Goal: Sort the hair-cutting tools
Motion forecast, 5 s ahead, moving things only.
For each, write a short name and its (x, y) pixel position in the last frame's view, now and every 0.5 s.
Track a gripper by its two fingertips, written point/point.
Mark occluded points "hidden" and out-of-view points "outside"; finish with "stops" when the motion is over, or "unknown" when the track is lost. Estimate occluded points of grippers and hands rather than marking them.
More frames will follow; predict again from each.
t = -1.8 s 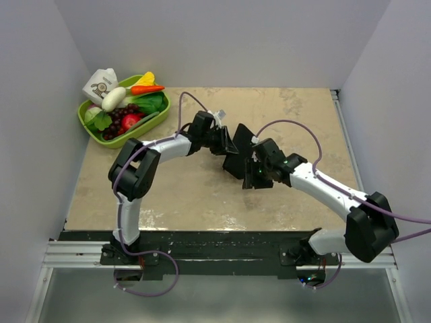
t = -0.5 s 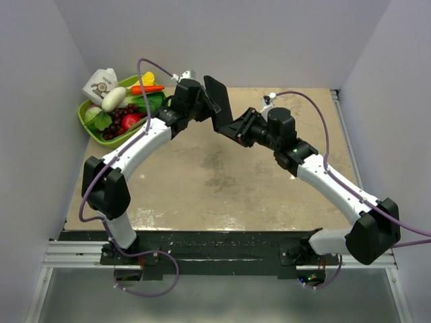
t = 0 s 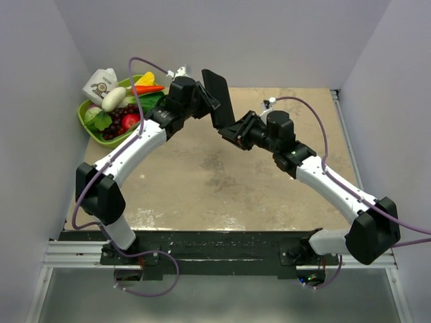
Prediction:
black zippered tool case: (218, 99) (218, 100) (218, 101) (218, 101) (219, 102) (221, 106) (222, 109) (223, 111) (225, 108) (226, 107) (227, 105)
robot's left gripper: (214, 105)/(218, 103) (213, 107)/(217, 104) (213, 107)/(217, 104) (213, 107)/(218, 104) (213, 107)/(218, 105) (216, 110)/(220, 107) (218, 116)/(222, 113) (220, 117)/(225, 115) (221, 114)/(225, 112) stops
robot's right gripper: (219, 131)/(223, 135) (217, 130)/(220, 134) (215, 127)/(217, 130) (215, 128)/(215, 128) (215, 129)/(215, 130) (216, 135)/(216, 135) (220, 144)/(220, 144) (225, 147)/(225, 147) (223, 145)/(223, 145) (227, 146)/(227, 146) (239, 146)/(239, 146)

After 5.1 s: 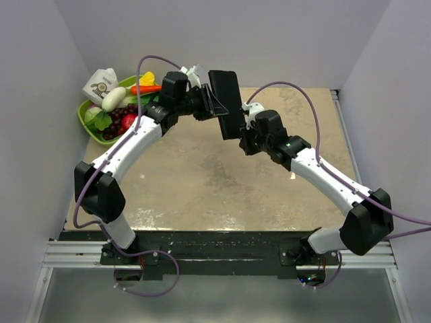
black zippered tool case: (228, 105) (225, 110) (223, 122) (222, 135) (222, 139) (221, 143) (221, 147) (218, 165) (218, 171) (220, 180) (222, 181)
robot's left gripper: (224, 112)/(227, 111) (222, 120)/(225, 119) (215, 135)/(218, 135) (215, 144)/(218, 144) (214, 149)/(217, 150) (213, 152)/(216, 153) (215, 157)/(216, 158) (210, 173)/(212, 174) (211, 180)/(213, 181) (211, 193)/(213, 194) (213, 191)/(215, 193)
robot's right gripper: (242, 145)/(242, 145) (246, 147)/(246, 146) (237, 170)/(237, 170) (243, 175)/(243, 175) (248, 170)/(248, 170) (249, 165)/(249, 165) (245, 176)/(245, 175) (238, 164)/(238, 164) (235, 147)/(235, 147) (229, 142)/(229, 142) (239, 138)/(241, 131)

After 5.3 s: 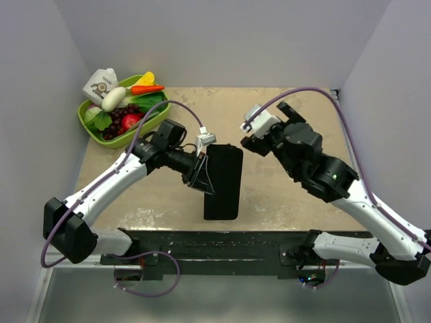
black zippered tool case: (224, 182) (227, 175) (227, 177) (228, 178) (232, 176) (233, 173) (233, 165) (238, 133) (239, 110) (227, 104) (216, 100)
robot's left gripper: (213, 191)/(214, 192) (217, 184)/(217, 187) (216, 185)/(216, 188) (217, 187)/(216, 190) (222, 184)/(221, 186) (223, 182)/(222, 184) (226, 169)/(227, 173) (214, 136)/(217, 144) (203, 128)/(206, 134) (204, 122)/(203, 128) (203, 122)/(201, 128)
robot's right gripper: (257, 130)/(280, 107) (264, 129)/(290, 116) (264, 116)/(285, 115) (259, 126)/(263, 125) (251, 143)/(251, 133) (241, 151)/(241, 145) (242, 144)/(242, 143) (258, 107)/(258, 107) (261, 91)/(260, 90) (244, 89)/(243, 89) (239, 85)/(239, 85)

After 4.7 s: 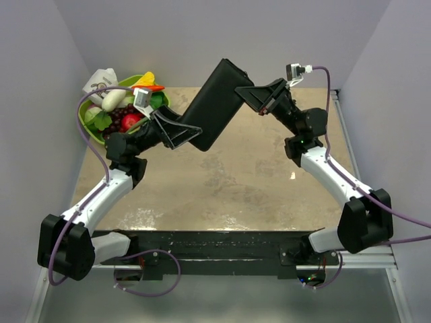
black zippered tool case: (217, 104) (214, 99) (213, 104) (218, 112) (222, 127) (213, 128) (199, 139) (197, 146) (196, 152) (195, 154) (195, 159)
robot's left gripper: (203, 123)/(201, 129) (202, 122)/(201, 125) (201, 121)/(201, 121) (205, 127)/(205, 129) (205, 137)/(205, 139) (199, 136)/(200, 137) (188, 146)/(191, 145) (183, 156)/(187, 155) (183, 157)/(187, 156) (183, 158)/(187, 157) (182, 162)/(185, 161)
robot's right gripper: (236, 88)/(235, 88) (238, 85)/(238, 85) (231, 89)/(231, 89) (227, 113)/(233, 107) (260, 141)/(275, 129) (266, 163)/(282, 154) (251, 169)/(263, 160) (238, 169)/(246, 160) (228, 165)/(235, 156) (223, 172)/(228, 162) (224, 171)/(228, 160)

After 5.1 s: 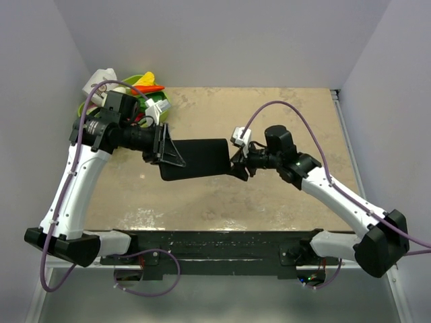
black zippered tool case: (195, 159) (195, 165) (194, 167) (194, 168) (195, 166) (197, 171) (197, 174) (198, 169) (209, 165) (221, 161) (233, 159)
robot's left gripper: (182, 164)/(185, 164) (182, 170)/(184, 169) (181, 173)/(184, 172) (181, 174)/(184, 173) (183, 173)/(186, 173) (186, 180)/(189, 180) (187, 182)/(190, 182) (187, 179)/(190, 179) (195, 197)/(198, 196) (204, 180)/(207, 180) (224, 161)/(227, 160)
robot's right gripper: (226, 172)/(230, 161) (230, 176)/(232, 165) (226, 177)/(226, 169) (224, 173)/(224, 173) (224, 166)/(224, 165) (225, 164)/(225, 163) (224, 159)/(224, 159) (222, 153)/(222, 150) (227, 154)/(228, 142) (238, 160)/(254, 139) (258, 142)/(283, 132)

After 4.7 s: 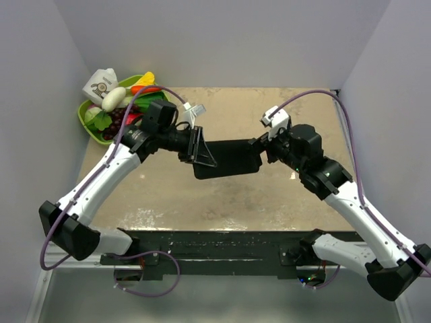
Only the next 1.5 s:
black zippered tool case: (227, 159) (239, 159) (240, 163) (236, 165)
robot's left gripper: (213, 165)/(216, 164) (230, 163)/(233, 163) (226, 170)/(229, 169) (220, 169)/(226, 167)
robot's right gripper: (247, 149)/(269, 133) (253, 146)/(278, 136) (251, 149)/(275, 139) (250, 152)/(273, 143)

